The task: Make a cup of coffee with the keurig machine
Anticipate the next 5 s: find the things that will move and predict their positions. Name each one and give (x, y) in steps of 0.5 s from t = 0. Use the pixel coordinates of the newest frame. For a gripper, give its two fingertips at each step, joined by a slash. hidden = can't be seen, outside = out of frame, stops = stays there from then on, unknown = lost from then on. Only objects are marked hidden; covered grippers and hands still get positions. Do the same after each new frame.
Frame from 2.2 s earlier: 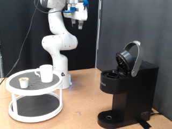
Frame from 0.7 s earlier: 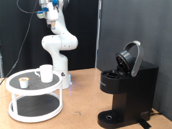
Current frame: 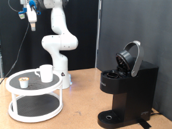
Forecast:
white coffee pod with orange top: (24, 83) (24, 83) (24, 83) (24, 83) (24, 83) (24, 83) (24, 82) (26, 75) (31, 69) (42, 65) (54, 62)
gripper: (33, 28)/(33, 30) (31, 35)/(32, 37) (28, 51)/(28, 54) (25, 64)/(25, 68) (25, 76)/(25, 80) (26, 79)/(25, 85) (25, 81)/(25, 83) (27, 74)/(27, 77) (30, 67)/(29, 69) (47, 63)/(47, 65) (55, 62)/(54, 64)

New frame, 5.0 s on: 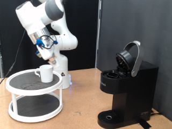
white coffee pod with orange top: (54, 62) (73, 57) (83, 53) (96, 51) (105, 52) (110, 58) (112, 65) (112, 70) (112, 73) stops
gripper: (55, 62)/(54, 64) (73, 56)/(73, 58) (80, 52)/(80, 54) (95, 50)/(97, 51) (107, 50)/(109, 52) (108, 54)/(110, 56) (112, 62)/(114, 64) (112, 67)/(114, 70) (111, 70)/(114, 72) (111, 70)/(114, 74) (111, 67)/(116, 72)

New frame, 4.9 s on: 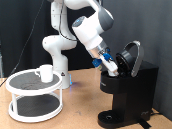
gripper: (111, 69)/(116, 74) (110, 61)/(115, 65) (108, 61)/(113, 66) (107, 63)/(113, 69) (108, 61)/(112, 66) (108, 56)/(113, 60) (106, 40)/(110, 43) (106, 35)/(110, 37) (116, 30)/(124, 31) (130, 29)/(139, 29) (143, 28)/(153, 29)

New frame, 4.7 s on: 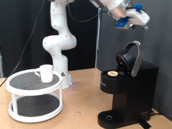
black Keurig lid with silver handle: (130, 59) (130, 59) (130, 59) (130, 59) (129, 59) (127, 59) (123, 61) (120, 64) (119, 68) (118, 70) (118, 71)
gripper: (135, 28)/(145, 29) (147, 29)/(158, 31) (148, 34)/(160, 35) (146, 40)/(150, 40) (142, 46)/(142, 46) (138, 44)/(138, 44) (127, 45)/(127, 45) (115, 49)/(115, 49) (106, 60)/(106, 60) (103, 67)/(103, 67) (104, 65)/(104, 65)

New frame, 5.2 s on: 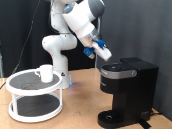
gripper: (106, 60)/(106, 60) (104, 61)/(104, 61) (97, 60)/(97, 60) (93, 58)/(93, 58) (85, 52)/(85, 52) (74, 47)/(74, 47) (73, 48)/(73, 48) (62, 46)/(62, 46) (54, 46)/(54, 46) (43, 45)/(43, 45) (35, 45)/(35, 45)

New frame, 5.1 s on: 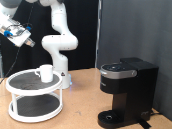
white mug: (46, 73) (46, 73) (46, 73) (46, 73) (46, 73) (46, 73) (46, 68) (47, 62) (52, 61) (65, 65) (76, 67)
gripper: (34, 46)/(34, 46) (34, 53)/(33, 53) (36, 62)/(35, 66) (40, 67)/(38, 72) (40, 68)/(38, 72) (39, 70)/(39, 71) (40, 68)/(40, 68) (39, 58)/(39, 58) (44, 59)/(44, 59) (57, 62)/(57, 62) (70, 64)/(70, 64)

